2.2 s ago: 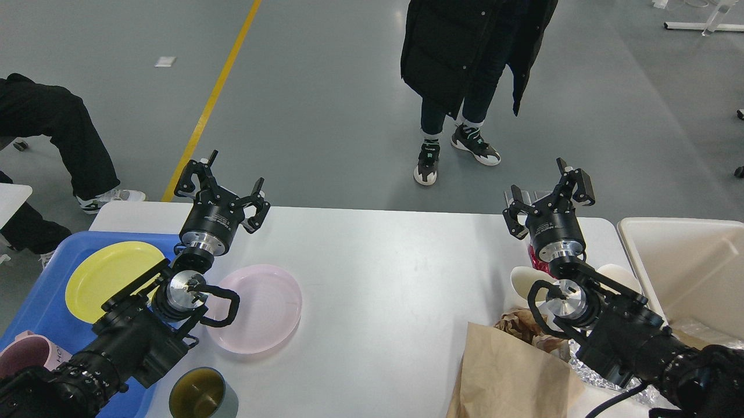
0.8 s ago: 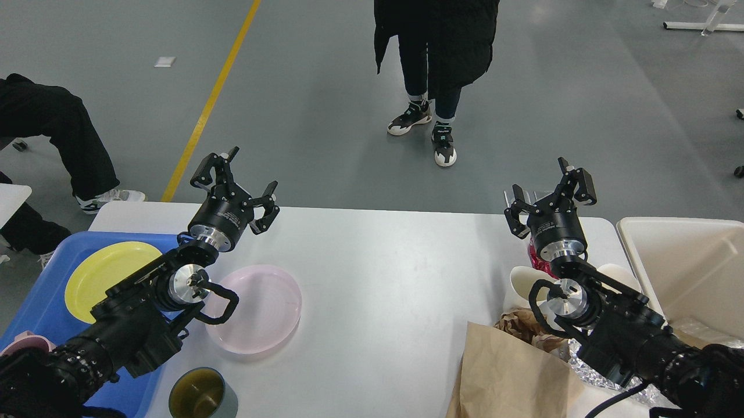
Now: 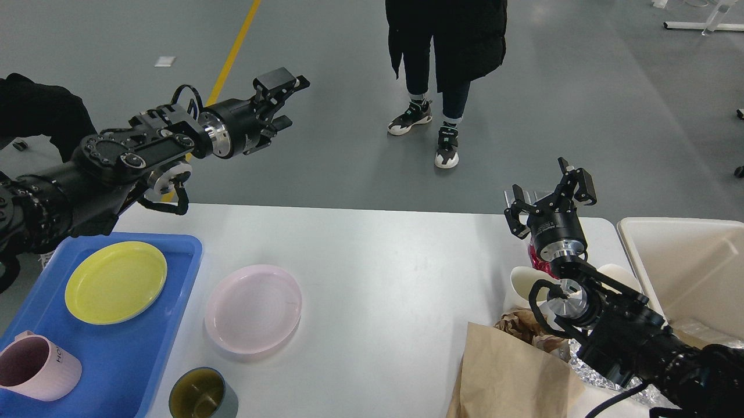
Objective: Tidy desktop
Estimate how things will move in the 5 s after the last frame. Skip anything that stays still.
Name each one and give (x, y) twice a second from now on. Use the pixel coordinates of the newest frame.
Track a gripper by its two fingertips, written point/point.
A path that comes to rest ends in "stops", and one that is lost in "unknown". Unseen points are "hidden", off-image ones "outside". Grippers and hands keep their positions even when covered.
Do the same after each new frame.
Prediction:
robot's left gripper: (303, 83)/(287, 119) (281, 40)/(264, 79) (321, 157)/(281, 160) (273, 186)/(229, 170) (338, 192)/(294, 195) (323, 131)/(273, 125) (354, 108)/(300, 97) (350, 118)/(298, 107) (364, 193)/(310, 187) (269, 278)/(214, 270) (198, 381)/(137, 379)

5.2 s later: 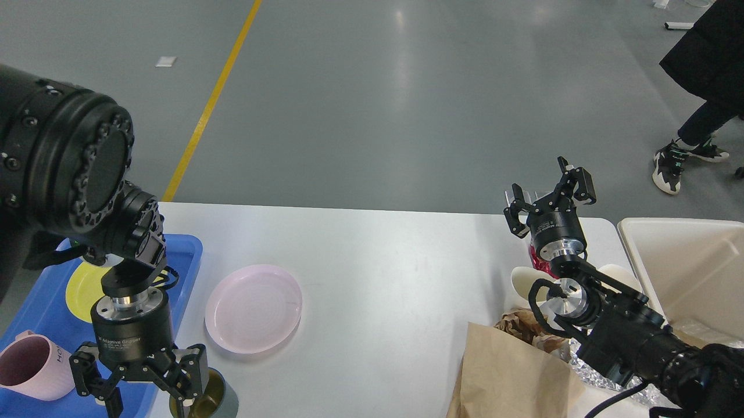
dark teal mug: (203, 395) (203, 395) (203, 395) (203, 395) (203, 395) (207, 394) (214, 394) (203, 400) (191, 396) (163, 342) (127, 307)
robot's left gripper: (182, 415)/(121, 414) (179, 397)/(128, 389) (206, 404)/(162, 396) (193, 405)/(151, 395) (200, 410)/(159, 399) (205, 405)/(168, 395) (206, 411)/(172, 402) (184, 407)/(180, 406) (178, 406)/(178, 406) (154, 344)/(154, 344) (106, 299)/(106, 299)

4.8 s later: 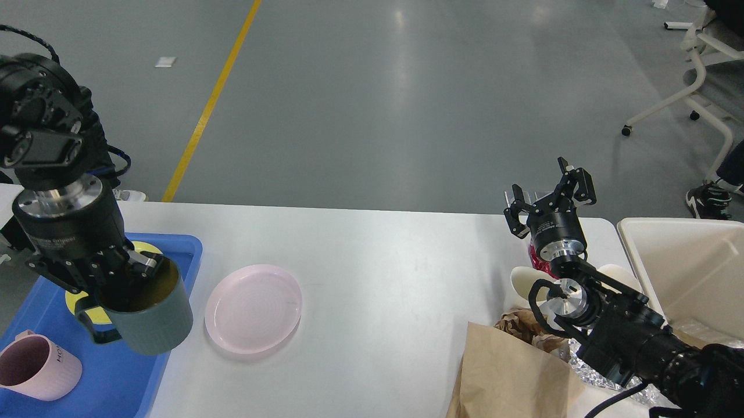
dark teal mug: (145, 307) (91, 325) (66, 351) (88, 370) (93, 383) stops
robot's left gripper: (128, 314)/(128, 314) (78, 306)/(78, 306) (32, 361)/(32, 361) (76, 380)/(76, 380) (73, 384)/(70, 385) (87, 385)/(45, 391) (71, 348)/(16, 358) (171, 306)/(131, 325) (207, 315)/(172, 331) (239, 323)/(209, 343) (230, 336)/(198, 355)

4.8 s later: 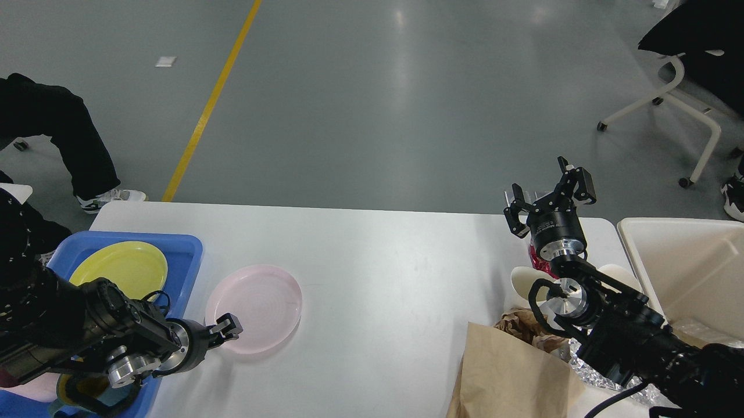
pink plate: (253, 309) (253, 309) (253, 309) (253, 309) (254, 313) (255, 316) (207, 306) (158, 290) (111, 278) (89, 256) (107, 271)
robot's left gripper: (231, 333)/(200, 352) (228, 335)/(199, 354) (224, 340)/(208, 351) (220, 342)/(219, 343) (218, 343)/(218, 343) (206, 327)/(206, 327) (138, 288)/(138, 288) (103, 248)/(103, 248) (42, 285)/(41, 285) (20, 279)/(19, 279) (51, 287)/(46, 291)

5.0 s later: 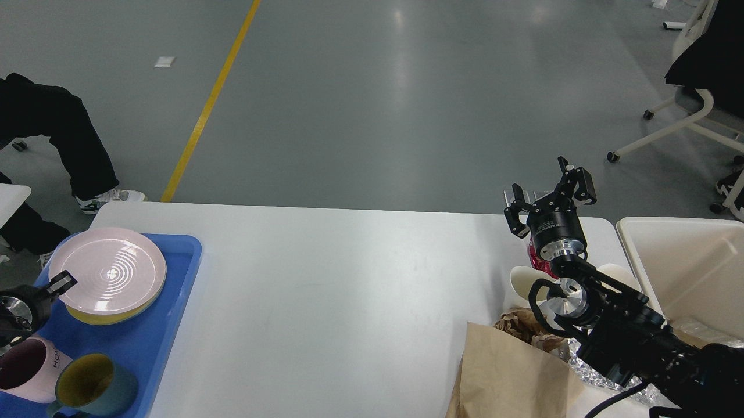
robot's left gripper: (51, 287)/(47, 290) (52, 287)/(34, 298) (80, 232)/(38, 263) (102, 226)/(64, 259) (101, 236)/(60, 267) (127, 199)/(111, 240) (94, 141)/(136, 175) (139, 150)/(180, 181) (226, 148)/(257, 182) (231, 166)/(269, 195) (204, 168)/(244, 194)

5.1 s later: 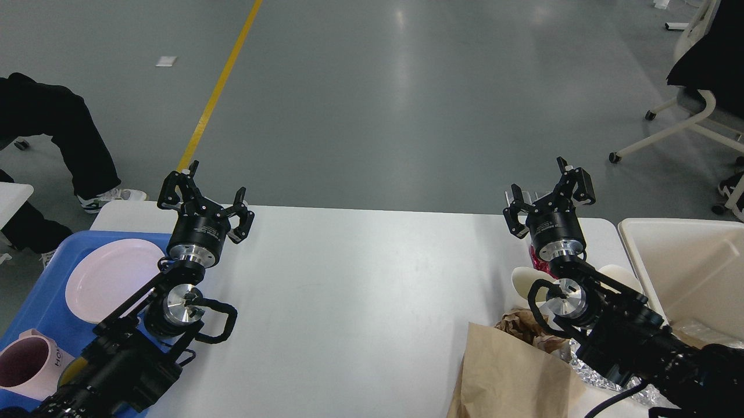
robot's right gripper: (555, 156)/(514, 181) (556, 156)/(515, 181) (556, 156)/(515, 181) (548, 125)/(508, 153) (547, 52)/(527, 94) (513, 96)/(525, 135) (535, 91)/(558, 126) (528, 151)/(575, 165) (485, 218)/(533, 249) (467, 224)/(517, 253) (501, 275)/(554, 298)

